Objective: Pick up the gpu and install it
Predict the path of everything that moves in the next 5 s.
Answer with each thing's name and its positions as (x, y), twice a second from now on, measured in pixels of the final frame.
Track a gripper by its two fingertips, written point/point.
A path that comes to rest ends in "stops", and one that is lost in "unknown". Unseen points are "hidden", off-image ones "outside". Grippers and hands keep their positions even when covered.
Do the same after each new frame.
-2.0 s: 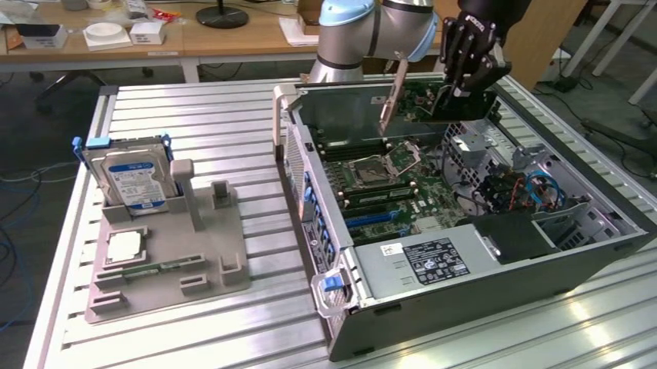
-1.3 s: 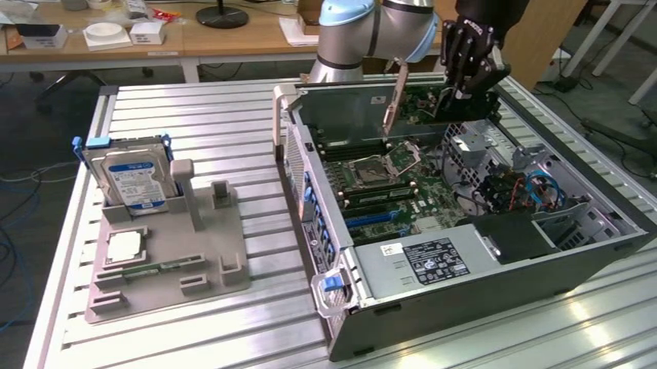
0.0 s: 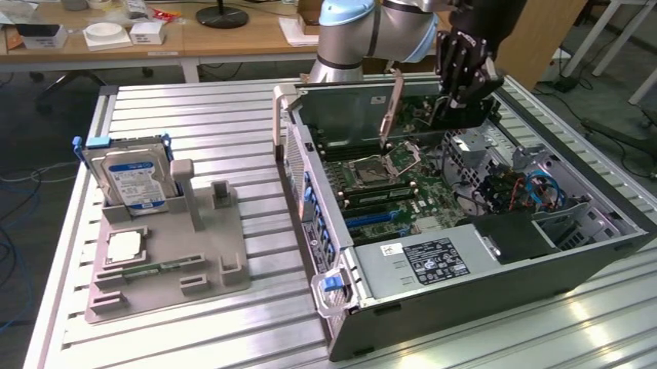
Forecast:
graphics card with metal bracket: (438, 113) (436, 116) (436, 117) (432, 119) (429, 121) (427, 123) (424, 125) (422, 127) (420, 129) (416, 131) (411, 132)
gripper: (442, 112)/(446, 120) (440, 115)/(445, 122) (439, 115)/(444, 123) (435, 117)/(440, 124) (431, 120)/(436, 127) (424, 122)/(429, 130) (422, 123)/(427, 131) (423, 125)/(428, 133) (424, 128)/(429, 136) (420, 129)/(424, 137) (415, 131)/(419, 139)

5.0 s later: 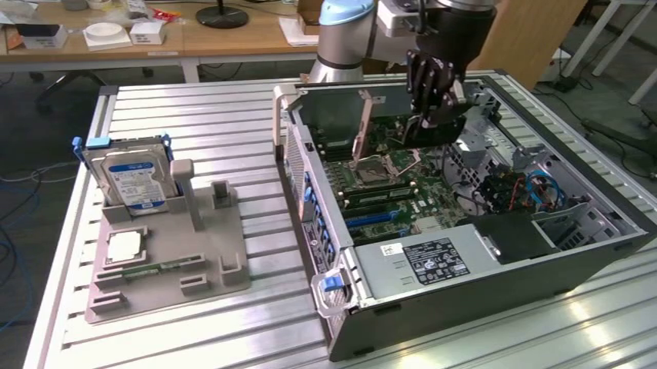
graphics card with metal bracket: (411, 132) (405, 134) (400, 136) (397, 139) (394, 143) (392, 148) (390, 152) (388, 155) (388, 158) (387, 162) (387, 165)
gripper: (415, 131)/(419, 139) (409, 132)/(414, 141) (404, 134)/(408, 142) (400, 137)/(405, 146) (398, 141)/(402, 150) (395, 146)/(399, 155) (392, 151)/(396, 159) (390, 155)/(395, 163) (389, 158)/(394, 167) (390, 161)/(394, 170) (390, 165)/(394, 173)

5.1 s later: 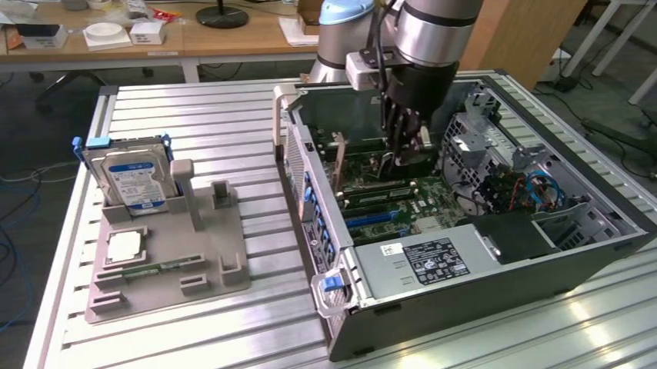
graphics card with metal bracket: (387, 166) (387, 169) (387, 171) (387, 174) (386, 177) (385, 180) (383, 182) (382, 183) (381, 185) stops
gripper: (390, 165)/(394, 174) (389, 169)/(394, 177) (389, 171)/(394, 180) (389, 174)/(393, 182) (388, 177)/(392, 185) (387, 179)/(390, 188) (385, 181)/(389, 190) (384, 183)/(388, 192) stops

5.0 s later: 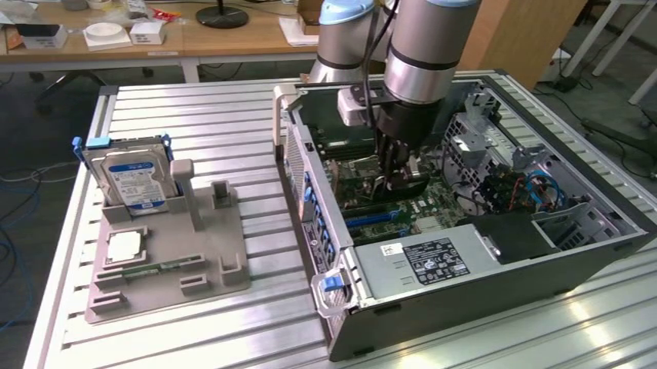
graphics card with metal bracket: (380, 189) (379, 190) (377, 193) (375, 196) (373, 198) (372, 200) (370, 202) stops
gripper: (383, 188)/(386, 196) (382, 189)/(386, 198) (380, 191)/(383, 200) (378, 195)/(382, 204) (377, 197)/(380, 206) (375, 199)/(378, 207) (374, 201)/(377, 210) stops

